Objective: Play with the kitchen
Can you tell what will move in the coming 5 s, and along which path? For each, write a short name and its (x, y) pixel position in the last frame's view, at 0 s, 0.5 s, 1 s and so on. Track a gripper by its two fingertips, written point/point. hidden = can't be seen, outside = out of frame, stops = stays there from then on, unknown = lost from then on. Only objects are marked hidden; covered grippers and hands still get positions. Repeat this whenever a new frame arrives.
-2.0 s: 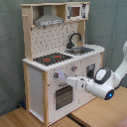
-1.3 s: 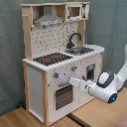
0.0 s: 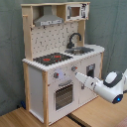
gripper: (77, 73)/(84, 76) (80, 72)/(87, 74) (81, 67)/(88, 70) (81, 66)/(87, 70) (81, 66)/(86, 70) (81, 66)/(86, 71) (81, 65)/(84, 71) (80, 64)/(82, 70) (80, 64)/(81, 71) (79, 65)/(79, 73) (75, 65)/(76, 73)

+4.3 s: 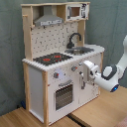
gripper: (79, 64)/(80, 72) (77, 65)/(77, 73) (74, 65)/(74, 73) (72, 65)/(74, 73) (73, 69)/(73, 69) stops

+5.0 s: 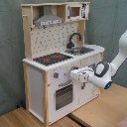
gripper: (73, 68)/(73, 68) (73, 68)/(73, 68) (73, 68)/(73, 68) (72, 69)/(76, 67) (70, 70)/(78, 67) (71, 70)/(78, 68) (71, 70)/(78, 70) (70, 71)/(76, 71) (70, 69)/(76, 70) (72, 70)/(77, 73) (73, 72)/(78, 75)

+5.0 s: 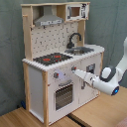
gripper: (73, 72)/(78, 75) (75, 72)/(78, 77) (76, 71)/(78, 78) (78, 71)/(79, 79) (79, 73)/(80, 81) (80, 73)/(79, 83) (81, 74)/(79, 84) (80, 75)/(78, 85) (78, 77)/(76, 87) (74, 75)/(72, 85) (70, 77)/(70, 87)

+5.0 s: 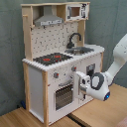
white oven door with window: (64, 97) (64, 98) (65, 98) (66, 99) (67, 100) (68, 101) (69, 102) (70, 103) (71, 105) stops
gripper: (70, 77)/(70, 87) (69, 79)/(69, 83) (70, 82)/(70, 82) (72, 82)/(72, 82) (73, 83)/(73, 83) (75, 85)/(75, 85) (76, 87)/(76, 87) (77, 88)/(77, 88) (77, 90)/(77, 90) (76, 87)/(76, 93) (76, 84)/(75, 95)

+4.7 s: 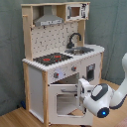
gripper: (76, 84)/(75, 95) (75, 84)/(74, 95) (73, 83)/(73, 94) (71, 81)/(72, 92) (70, 79)/(72, 90) (68, 76)/(71, 87) (66, 73)/(71, 83) (66, 71)/(73, 80) (68, 68)/(76, 76) (71, 67)/(81, 75) (76, 66)/(86, 73)

